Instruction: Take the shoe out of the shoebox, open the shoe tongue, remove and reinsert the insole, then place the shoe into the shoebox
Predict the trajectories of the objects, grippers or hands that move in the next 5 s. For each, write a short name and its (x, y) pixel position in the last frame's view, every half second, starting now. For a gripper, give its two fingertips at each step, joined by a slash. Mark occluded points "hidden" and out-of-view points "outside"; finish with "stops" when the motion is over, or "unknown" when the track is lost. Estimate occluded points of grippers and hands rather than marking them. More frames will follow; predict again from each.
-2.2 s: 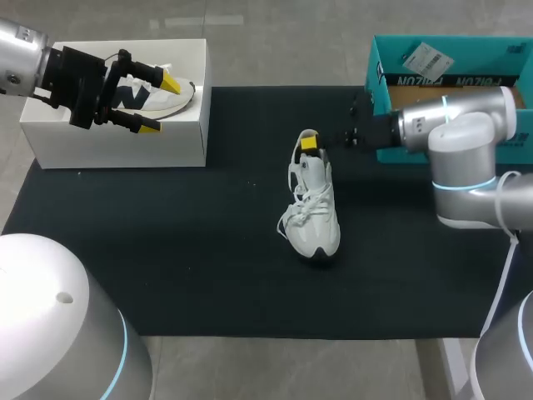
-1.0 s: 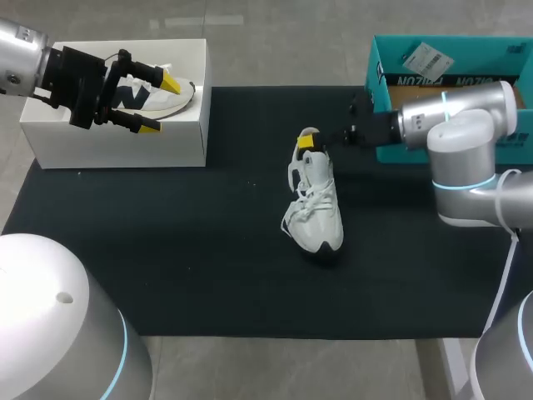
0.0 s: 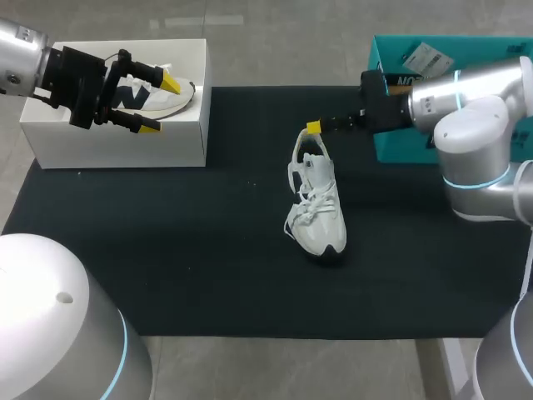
robot's right gripper: (307, 132)/(319, 129) (322, 120)/(323, 120) (322, 123)/(322, 123) (309, 129)/(310, 129) (311, 134)/(311, 134) (310, 138)/(310, 138) (314, 157)/(314, 157) (314, 155)/(314, 155) (313, 166)/(314, 166) (309, 169)/(309, 169) (315, 177)/(315, 177)

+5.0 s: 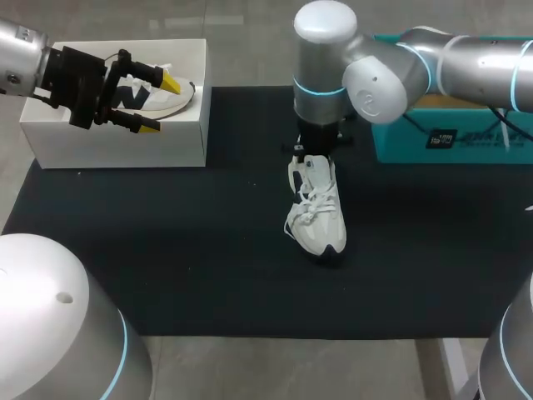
robot's right gripper: (315, 177)/(315, 177) (311, 177)/(311, 177) (315, 162)/(315, 163) (316, 165)/(317, 165) (316, 172)/(316, 172) (304, 174)/(322, 174) (293, 173)/(331, 174) (287, 173)/(327, 172) (287, 180)/(329, 178) (302, 185)/(319, 185) (320, 186)/(321, 186)

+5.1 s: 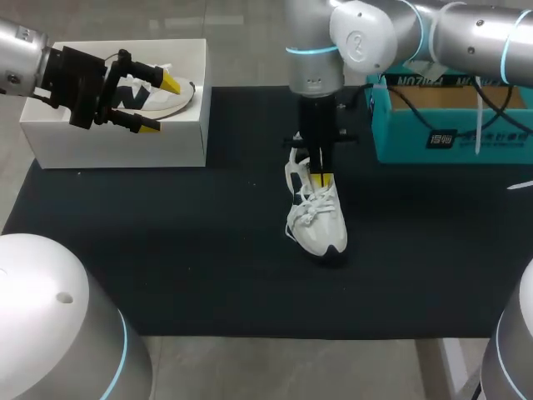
robot's right gripper: (321, 188)/(322, 188) (313, 176)/(314, 176) (309, 161)/(309, 161) (312, 155)/(312, 155) (302, 174)/(302, 174) (305, 176)/(305, 175) (338, 155)/(338, 155) (339, 135)/(339, 135) (326, 120)/(326, 120) (328, 122)/(327, 121) (312, 120)/(308, 108)

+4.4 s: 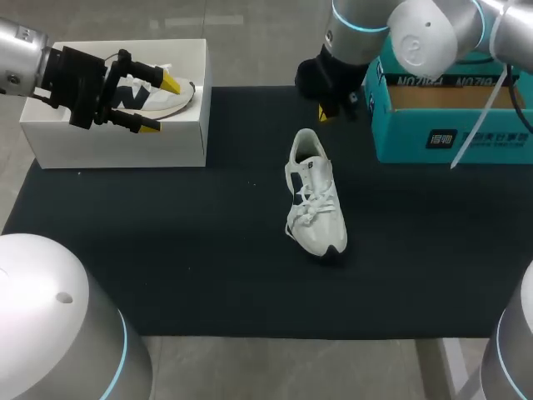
white sneaker: (316, 197) (316, 197) (316, 197) (316, 197) (316, 197) (316, 197) (317, 195) (316, 180) (312, 147) (313, 118) (318, 93)
robot's right gripper: (326, 120)/(326, 120) (313, 120)/(310, 110) (310, 132)/(307, 118) (310, 148)/(306, 120) (309, 158)/(306, 130) (309, 162)/(308, 141) (309, 156)/(309, 151) (312, 137)/(312, 133) (302, 96)/(302, 91) (306, 65)/(307, 59) (307, 39)/(307, 33)

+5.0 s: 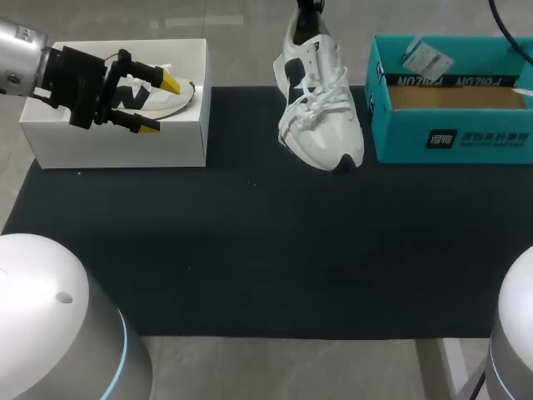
white sneaker: (318, 93) (343, 84) (368, 74) (406, 62) (463, 54) (509, 47) (515, 45) (527, 42) (528, 52) (525, 66) (516, 52)
robot's right gripper: (307, 39)/(307, 33) (307, 38)/(307, 32) (319, 31)/(319, 25) (387, 18)/(387, 12) (468, 6)/(468, 1) (491, 8)/(490, 3) (491, 8)/(491, 3) (528, 2)/outside outside outside outside

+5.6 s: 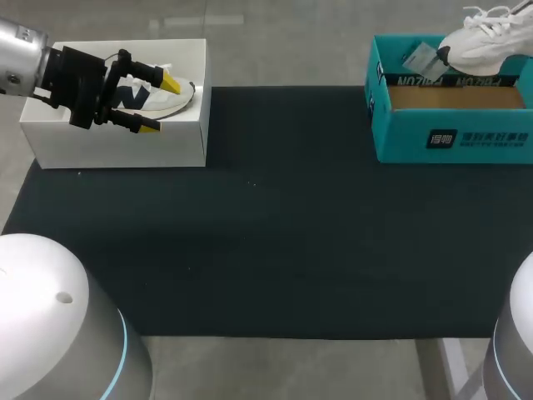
white sneaker: (505, 36) (497, 32) (488, 33) (479, 50) (475, 75) (470, 96) (465, 109) (464, 115) stops
robot's right gripper: outside outside outside outside outside outside (530, 121)/outside (528, 127)/outside (513, 100)/outside (505, 62)/outside (488, 69)/(531, 78)

